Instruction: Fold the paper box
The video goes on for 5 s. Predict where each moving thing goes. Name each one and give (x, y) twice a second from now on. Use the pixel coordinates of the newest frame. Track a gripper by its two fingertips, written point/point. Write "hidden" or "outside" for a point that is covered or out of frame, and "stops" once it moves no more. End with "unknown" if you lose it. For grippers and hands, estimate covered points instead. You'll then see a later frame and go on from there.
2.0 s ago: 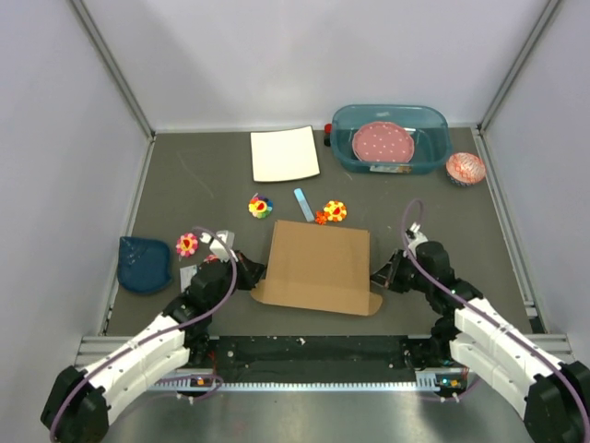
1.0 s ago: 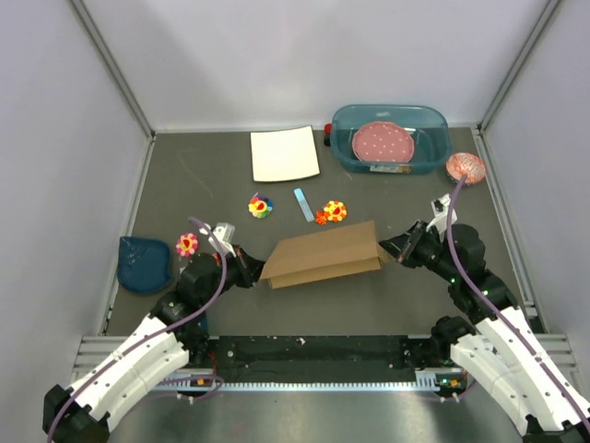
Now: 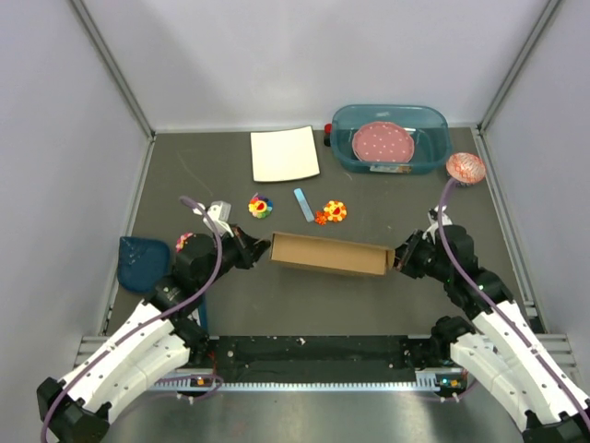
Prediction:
robot's left gripper: (270, 243)/(270, 243) (272, 242)/(272, 242) (269, 252)/(269, 252) (253, 251)/(264, 251) (239, 248)/(254, 247) (223, 249)/(242, 246) (206, 250)/(226, 244) (208, 244)/(228, 239) (220, 236)/(240, 234) (234, 236)/(255, 242) (251, 240)/(265, 247)
robot's right gripper: (381, 257)/(381, 257) (380, 254)/(380, 254) (380, 250)/(380, 250) (384, 246)/(384, 246) (401, 238)/(404, 238) (394, 237)/(410, 236) (385, 235)/(400, 233) (385, 231)/(390, 230) (382, 232)/(384, 232) stops

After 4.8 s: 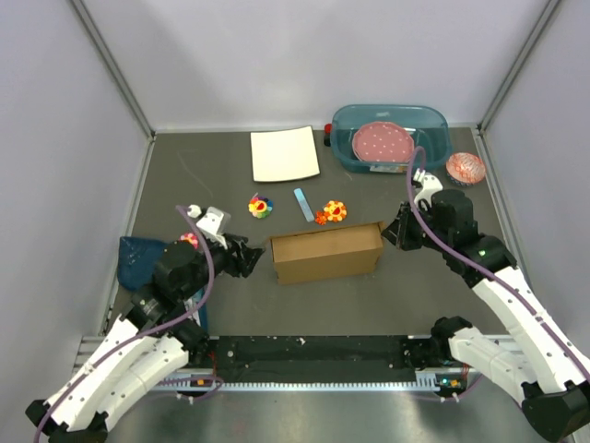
robot's left gripper: (248, 238)/(264, 247) (254, 241)/(262, 245) (264, 241)/(264, 241) (264, 237)/(264, 237) (265, 235)/(265, 235) (266, 234)/(266, 234) (267, 233)/(267, 233) (266, 233)/(266, 233) (265, 232)/(265, 232) stops

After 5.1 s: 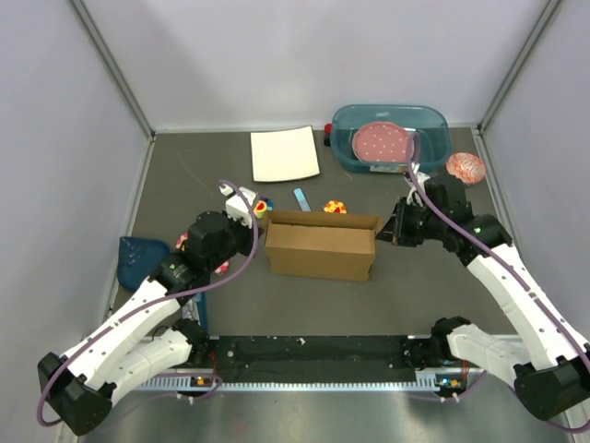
robot's left gripper: (263, 229)/(263, 229) (263, 229)/(263, 229) (264, 228)/(264, 228) (263, 229)/(263, 229) (265, 229)/(265, 229) (270, 228)/(270, 228) (274, 226)/(274, 226) (277, 225)/(277, 225) (278, 225)/(278, 225) (275, 226)/(275, 226) (271, 233)/(271, 233)

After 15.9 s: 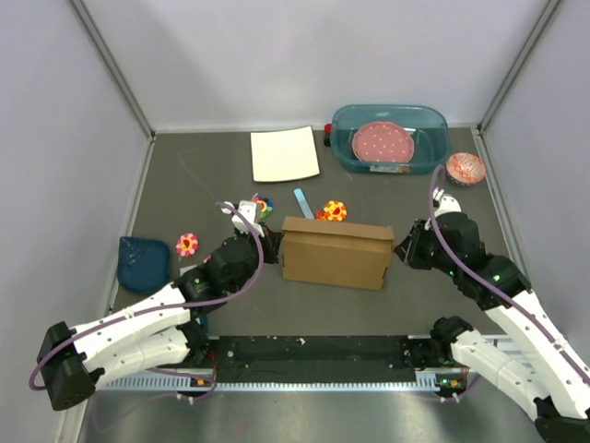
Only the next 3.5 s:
robot's left gripper: (282, 233)/(282, 233) (281, 233)/(281, 233) (281, 234)/(281, 234) (282, 234)/(282, 234) (282, 235)/(282, 235) (283, 236)/(283, 236) (283, 236)/(283, 236) (271, 242)/(278, 243)
robot's right gripper: (396, 248)/(399, 249) (398, 243)/(403, 243) (394, 242)/(400, 242) (394, 237)/(394, 237) (393, 243)/(393, 243) (397, 237)/(397, 237) (384, 235)/(384, 235) (382, 239)/(382, 239)

